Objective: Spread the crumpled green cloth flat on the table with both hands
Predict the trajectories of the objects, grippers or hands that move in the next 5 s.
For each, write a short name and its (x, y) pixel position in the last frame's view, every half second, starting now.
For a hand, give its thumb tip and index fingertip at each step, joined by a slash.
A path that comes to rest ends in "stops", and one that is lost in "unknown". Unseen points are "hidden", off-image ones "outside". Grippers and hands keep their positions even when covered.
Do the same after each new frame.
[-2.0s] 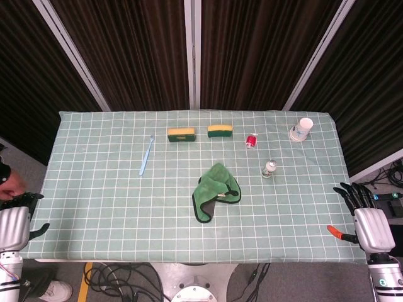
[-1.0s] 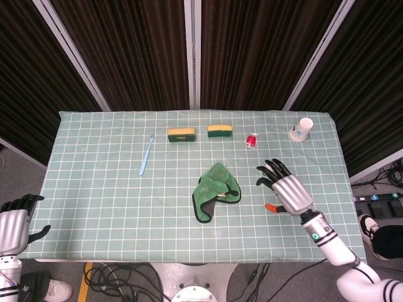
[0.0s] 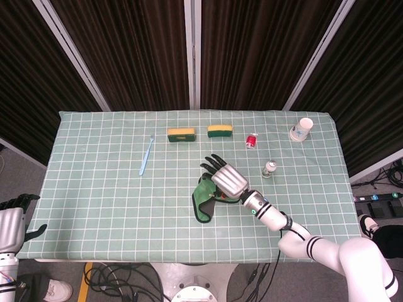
green cloth with black trim: (215, 191) (213, 191) (201, 178) (175, 164) (167, 161) (166, 161) (163, 162) (162, 163) (160, 165) (158, 164) (157, 147)
left robot hand: (46, 225)/(40, 198) (57, 218)/(52, 191) (101, 190)/(98, 165) (124, 186)/(122, 163) (137, 185)/(134, 166) (141, 185)/(139, 168) (143, 185)/(142, 170) (145, 181)/(140, 168) (135, 178)/(134, 170) (124, 165)/(121, 159) (107, 139)/(103, 139)
right robot hand: (216, 195)/(202, 177) (211, 187)/(202, 179) (190, 157)/(185, 150) (170, 147)/(165, 138) (162, 145)/(158, 136) (156, 147)/(151, 138) (155, 146)/(151, 137) (157, 148)/(152, 138) (166, 155)/(160, 142) (177, 155)/(170, 142) (185, 139)/(177, 128)

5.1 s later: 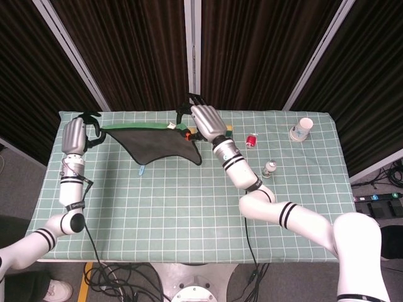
green cloth with black trim: (157, 142) (160, 164) (170, 185) (178, 198) (182, 206) (184, 208) stops
left robot hand: (104, 133)/(99, 135) (119, 166)/(114, 169) (129, 197)/(123, 200) (134, 216)/(128, 218) (133, 223)/(130, 219) (128, 220)/(133, 205) (124, 212)/(128, 198) (124, 211)/(127, 196) (119, 211)/(122, 196) stops
right robot hand: (187, 135)/(179, 124) (188, 173)/(182, 164) (201, 199)/(193, 191) (211, 216)/(203, 211) (213, 228)/(205, 217) (216, 237)/(200, 203) (226, 220)/(214, 187) (221, 197)/(219, 179) (210, 186)/(210, 171) (210, 185)/(211, 173) (213, 184)/(213, 176)

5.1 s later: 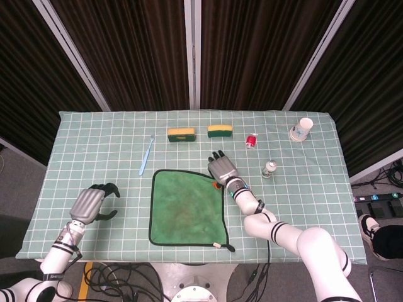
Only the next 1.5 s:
left robot hand: (117, 211)/(119, 197) (115, 211)/(117, 196) (108, 205)/(109, 190) (86, 196)/(85, 180)
right robot hand: (213, 184)/(213, 176) (218, 179)/(215, 170) (216, 176)/(212, 154) (248, 180)/(247, 143)

